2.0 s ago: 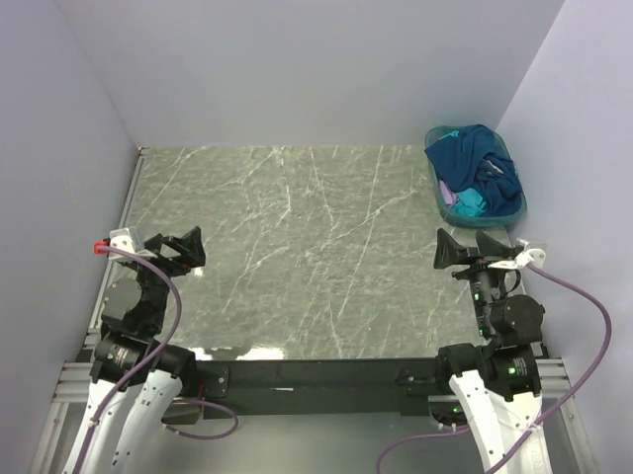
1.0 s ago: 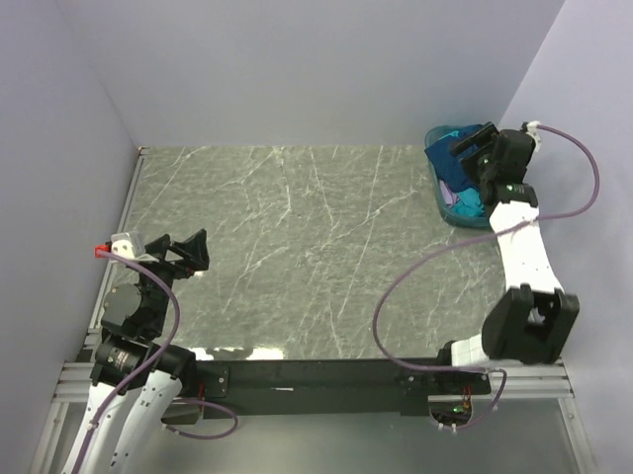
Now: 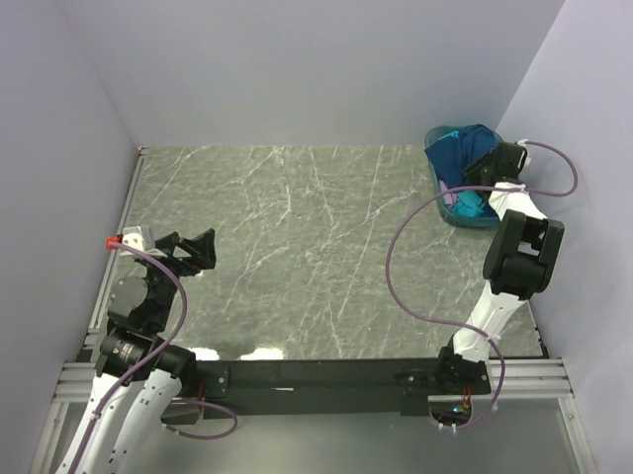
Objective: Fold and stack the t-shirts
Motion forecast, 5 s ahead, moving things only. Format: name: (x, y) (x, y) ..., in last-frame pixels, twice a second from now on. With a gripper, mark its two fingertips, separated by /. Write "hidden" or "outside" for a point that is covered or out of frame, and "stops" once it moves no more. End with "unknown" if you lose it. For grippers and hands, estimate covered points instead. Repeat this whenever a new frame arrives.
dark blue t-shirt with cartoon print: (477, 166) (412, 194) (348, 222) (283, 250) (280, 252) (280, 252) (280, 252) (281, 251) (287, 247) (293, 242) (297, 240)
robot's left gripper: (178, 233)/(212, 229) (179, 233)/(212, 229) (177, 233)/(210, 230) (172, 235)/(205, 230) (204, 232)/(237, 225) (219, 231)/(250, 224) (222, 237)/(249, 229) (241, 233)/(241, 233) (223, 206)/(223, 206) (166, 195)/(166, 195) (153, 145)/(153, 145)
robot's right gripper: (463, 172)/(471, 182) (471, 154)/(471, 154) (350, 134)/(350, 134) (235, 234)/(253, 215) (351, 206)/(371, 204) (361, 204)/(378, 208) (360, 207)/(376, 212) (362, 211)/(372, 215) (391, 219)/(391, 219) (449, 203)/(449, 203) (472, 153)/(472, 153)

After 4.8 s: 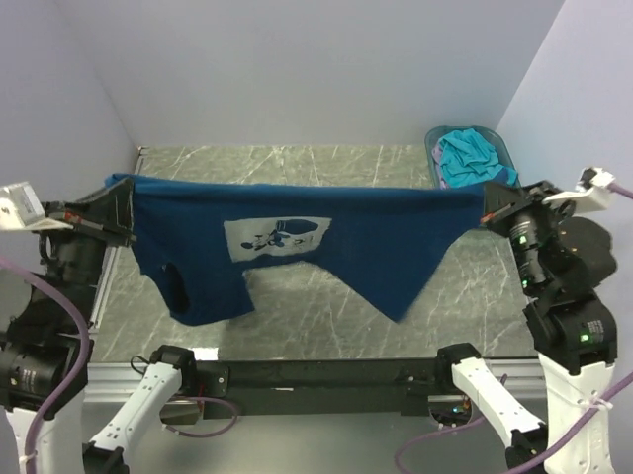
dark blue t-shirt with cartoon print: (297, 239) (296, 242) (296, 244) (296, 246) (296, 243) (297, 233) (299, 231) (299, 231) (301, 230) (303, 229) (307, 226)
robot's left gripper: (129, 174)/(129, 174) (202, 157)/(204, 156) (198, 152)/(226, 142) (197, 256)/(221, 242) (213, 274)/(228, 265) (221, 223)/(238, 212) (187, 258)/(206, 240) (220, 281)/(234, 267) (236, 270)/(236, 270) (241, 218)/(245, 216) (237, 222)/(261, 213)
robot's right gripper: (488, 178)/(488, 178) (414, 163)/(414, 163) (390, 156)/(408, 163) (371, 259)/(388, 262) (374, 258)/(389, 262) (380, 222)/(394, 228) (321, 229)/(337, 225) (311, 269)/(325, 261) (324, 277)/(338, 269) (330, 271)/(344, 263) (332, 270)/(347, 263)

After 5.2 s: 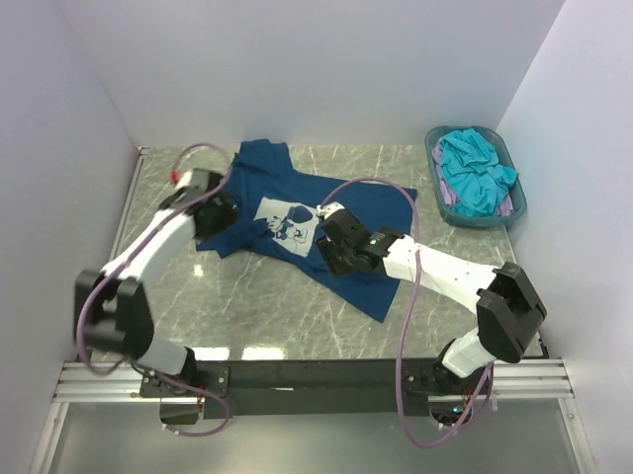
dark blue t-shirt with cartoon print: (307, 226) (307, 226) (307, 226) (300, 231) (295, 234) (293, 239) (293, 239) (295, 240) (306, 240) (314, 240) (314, 240)
robot's left gripper: (211, 237)/(233, 223) (212, 256)/(223, 247) (221, 252)/(221, 252) (186, 251)/(186, 251) (164, 280)/(165, 279) (152, 292)/(171, 276) (187, 271)/(204, 259) (199, 264)/(214, 254) (232, 271)/(253, 266) (260, 312)/(281, 317) (261, 314)/(278, 319)
robot's right gripper: (331, 269)/(346, 262) (330, 270)/(345, 263) (331, 271)/(346, 264) (331, 274)/(345, 267) (331, 283)/(345, 275) (329, 289)/(341, 283) (353, 290)/(364, 289) (377, 283)/(389, 287) (385, 263)/(407, 268) (365, 259)/(389, 261) (367, 264)/(391, 266)

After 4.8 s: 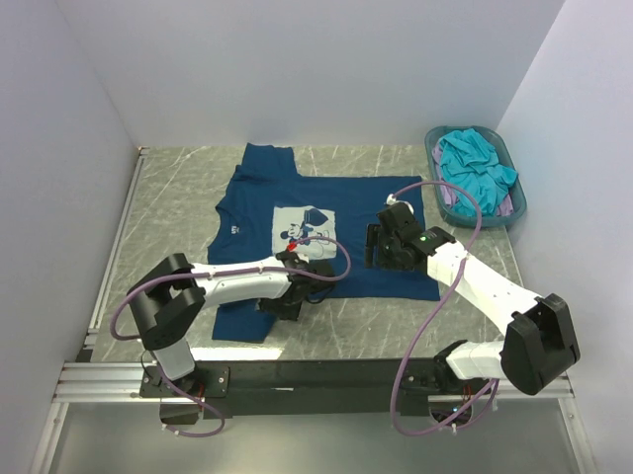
robot's left gripper: (261, 312)/(280, 317) (261, 315)/(274, 319) (246, 295)/(257, 297) (237, 294)/(258, 295) (241, 305)/(250, 304) (232, 303)/(239, 301) (225, 295)/(229, 294) (211, 279)/(220, 277) (208, 288)/(223, 283) (197, 252)/(222, 236) (176, 257)/(204, 239)
robot's right gripper: (366, 263)/(391, 265) (364, 263)/(389, 265) (365, 263)/(389, 265) (362, 266)/(384, 266) (356, 276)/(372, 275) (366, 281)/(381, 282) (385, 262)/(400, 269) (382, 263)/(398, 268) (360, 279)/(377, 278) (284, 260)/(297, 255) (253, 284)/(264, 274)

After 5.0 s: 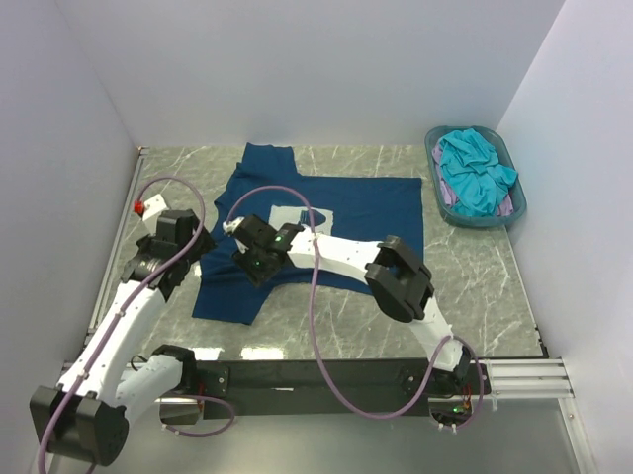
dark blue t-shirt with cartoon print: (303, 235) (303, 235) (303, 235) (303, 236) (303, 237) (305, 247) (300, 253) stops
robot's left gripper: (176, 257)/(204, 239) (166, 251)/(193, 231) (160, 251)/(187, 230) (151, 251)/(177, 228) (149, 254)/(175, 230) (147, 247)/(175, 223) (168, 246)/(196, 226) (203, 255)/(228, 241) (200, 285)/(218, 273) (197, 297)/(214, 284) (213, 244)/(230, 231)
robot's right gripper: (253, 284)/(264, 274) (262, 317)/(269, 304) (260, 326)/(266, 311) (237, 294)/(243, 282) (244, 310)/(249, 297) (254, 336)/(256, 323) (268, 340)/(271, 326) (354, 243)/(369, 240) (383, 272)/(398, 276) (385, 276)/(401, 280) (382, 227)/(394, 232)

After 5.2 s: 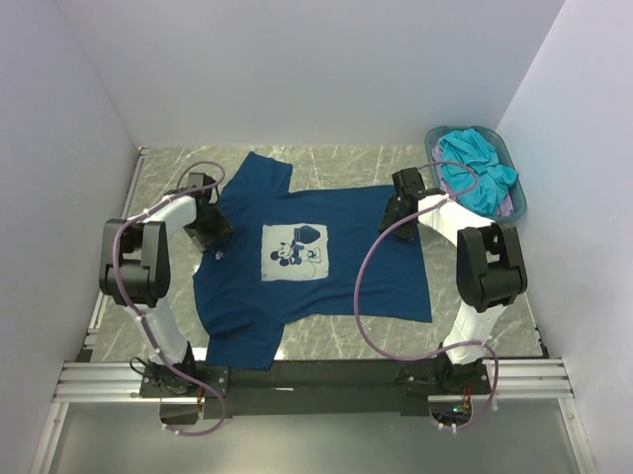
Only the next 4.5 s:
dark blue t-shirt with cartoon print: (298, 258) (296, 266) stops
robot's left gripper: (214, 252)/(229, 242) (202, 274)/(214, 262) (178, 244)/(199, 227) (185, 235)/(201, 227) (194, 230)/(207, 224) (202, 227)/(202, 227) stops
robot's right gripper: (382, 234)/(395, 239) (383, 261)/(395, 266) (381, 226)/(393, 230) (379, 204)/(391, 208) (379, 202)/(391, 204) (386, 181)/(395, 183) (384, 182)/(393, 184) (383, 188)/(391, 191) (385, 192)/(386, 192) (389, 188)/(389, 188)

